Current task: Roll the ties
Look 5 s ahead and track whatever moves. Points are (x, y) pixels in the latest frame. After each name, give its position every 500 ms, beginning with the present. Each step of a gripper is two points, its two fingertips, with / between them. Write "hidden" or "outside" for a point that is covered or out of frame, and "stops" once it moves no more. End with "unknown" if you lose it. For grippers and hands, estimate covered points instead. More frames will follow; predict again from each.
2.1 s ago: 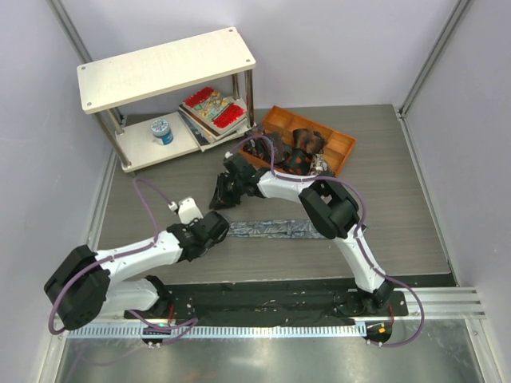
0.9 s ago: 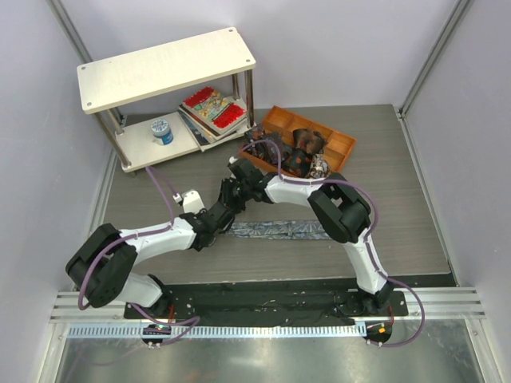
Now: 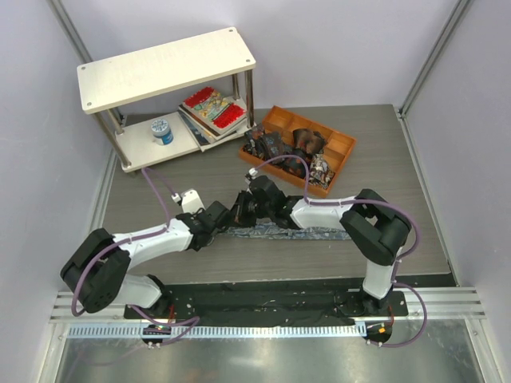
blue-grey patterned tie: (291, 231) (290, 231) (290, 231) (290, 231) (290, 231) (290, 231) (285, 231) (280, 230) (272, 230) stops
robot's left gripper: (203, 231)/(205, 229) (202, 230)/(204, 229) (191, 230)/(208, 221) (201, 228)/(214, 222) (205, 227)/(216, 223) (211, 225)/(213, 224) (203, 223)/(204, 222) (199, 223)/(200, 223) (196, 221)/(197, 221) (203, 221)/(204, 221) (212, 226)/(213, 226)
robot's right gripper: (223, 222)/(223, 223) (226, 226)/(226, 226) (229, 227)/(229, 227) (229, 227)/(229, 227) (229, 227)/(229, 227) (229, 227)/(229, 227) (227, 225)/(227, 225) (220, 226)/(221, 227) (210, 231)/(210, 231) (206, 229)/(206, 229) (222, 230)/(222, 230)

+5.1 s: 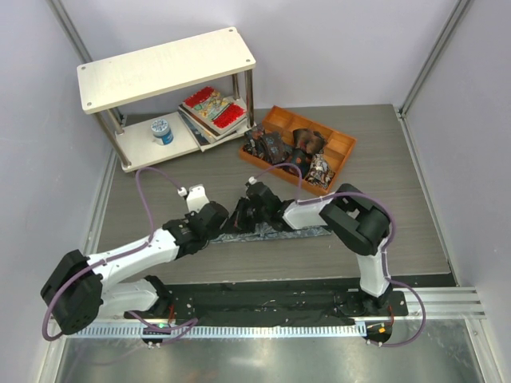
blue-grey patterned tie: (274, 231) (274, 231) (274, 231) (274, 231) (274, 231) (276, 231) (277, 231) (277, 232) (273, 237) (267, 240) (264, 237)
robot's left gripper: (212, 226)/(214, 226) (217, 229)/(219, 229) (216, 228)/(234, 225) (203, 224)/(224, 219) (190, 235)/(212, 229) (189, 236)/(208, 228) (201, 240)/(215, 234) (211, 236)/(218, 233) (210, 234)/(212, 233) (201, 236)/(203, 236) (199, 234)/(202, 233)
robot's right gripper: (224, 229)/(224, 229) (245, 211)/(245, 212) (249, 213)/(249, 213) (216, 215)/(217, 216) (221, 227)/(222, 227) (228, 233)/(228, 233) (228, 233)/(228, 233) (228, 233)/(228, 233) (228, 232)/(228, 232) (239, 240)/(240, 240) (233, 243)/(233, 243)

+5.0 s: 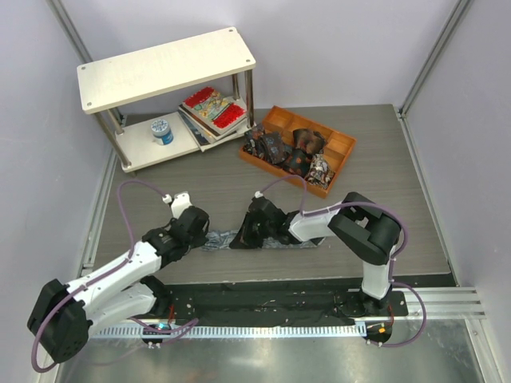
blue-grey patterned tie: (264, 239) (260, 223) (258, 223) (255, 228) stops
robot's left gripper: (199, 235)/(202, 234) (199, 235)/(202, 234) (196, 235)/(199, 234) (196, 230)/(199, 230) (200, 229)/(203, 229) (204, 228)/(207, 228) (214, 228)/(216, 228) (217, 228)/(228, 227) (214, 221)/(237, 218) (190, 225)/(215, 220) (177, 236)/(201, 230)
robot's right gripper: (233, 244)/(233, 245) (240, 239)/(240, 239) (223, 233)/(223, 233) (206, 236)/(207, 236) (204, 237)/(204, 237) (226, 234)/(226, 234) (251, 222)/(251, 222) (255, 224)/(255, 225) (253, 223)/(254, 223) (226, 216)/(227, 216) (211, 229)/(212, 229)

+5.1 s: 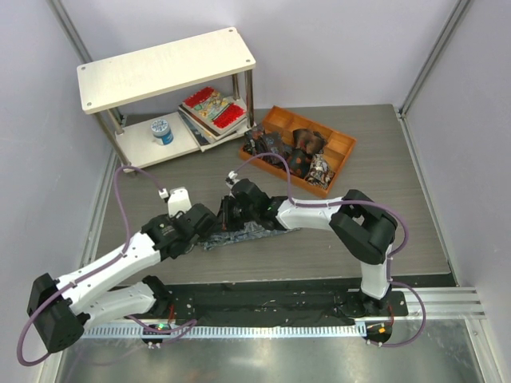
blue-grey patterned tie: (255, 228) (256, 229) (259, 229) (259, 229) (258, 232) (253, 233) (248, 233) stops
robot's left gripper: (177, 237)/(201, 231) (180, 242)/(204, 235) (191, 242)/(211, 234) (200, 242)/(216, 236) (209, 237)/(213, 235) (200, 239)/(203, 238) (198, 239)/(202, 237) (199, 233)/(202, 232) (211, 229)/(215, 228) (219, 232)/(222, 231) (221, 230)/(231, 228)
robot's right gripper: (212, 229)/(212, 229) (217, 232)/(217, 232) (227, 232)/(227, 232) (227, 233)/(228, 233) (229, 233)/(229, 233) (233, 231)/(233, 231) (222, 237)/(222, 237) (218, 238)/(219, 238) (213, 239)/(213, 239) (226, 237)/(226, 237) (240, 233)/(240, 233)

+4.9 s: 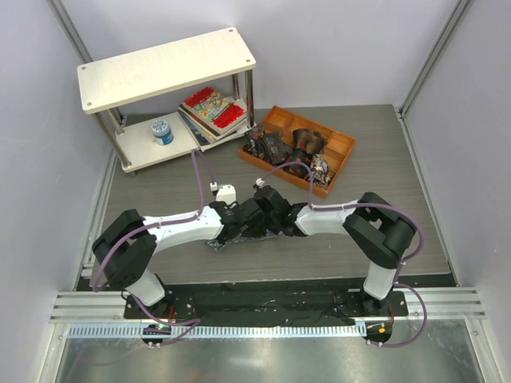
robot's left gripper: (221, 231)/(224, 231) (219, 224)/(241, 222) (202, 205)/(222, 204) (212, 210)/(229, 209) (213, 225)/(229, 223) (215, 228)/(231, 225) (214, 228)/(230, 225) (208, 220)/(230, 217) (192, 210)/(218, 205) (183, 238)/(208, 231) (187, 241)/(210, 233)
robot's right gripper: (235, 234)/(235, 234) (247, 233)/(248, 233) (228, 251)/(231, 251) (228, 257)/(231, 257) (222, 254)/(225, 254) (222, 245)/(225, 245) (222, 243)/(225, 244) (219, 244)/(223, 244) (228, 231)/(232, 231) stops

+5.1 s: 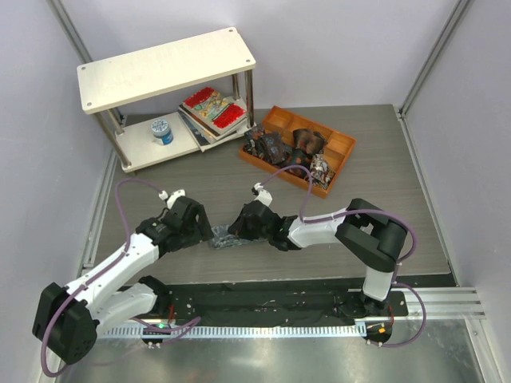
blue-grey patterned tie: (243, 233) (243, 233) (244, 234) (240, 236) (236, 237) (231, 238) (226, 239) (237, 240) (248, 243) (243, 248) (239, 251)
robot's left gripper: (188, 241)/(210, 233) (196, 242)/(215, 233) (210, 241)/(222, 235) (217, 235)/(218, 235) (210, 230)/(210, 230) (206, 227)/(206, 227) (200, 225)/(201, 225) (215, 222)/(215, 222) (225, 228)/(225, 228) (224, 234)/(231, 241) (228, 234)/(248, 249)
robot's right gripper: (230, 229)/(231, 229) (231, 229)/(231, 229) (232, 229)/(232, 229) (232, 230)/(232, 230) (232, 233)/(232, 233) (236, 235)/(236, 235) (262, 227)/(263, 227) (286, 220)/(287, 222) (296, 221)/(297, 223) stops

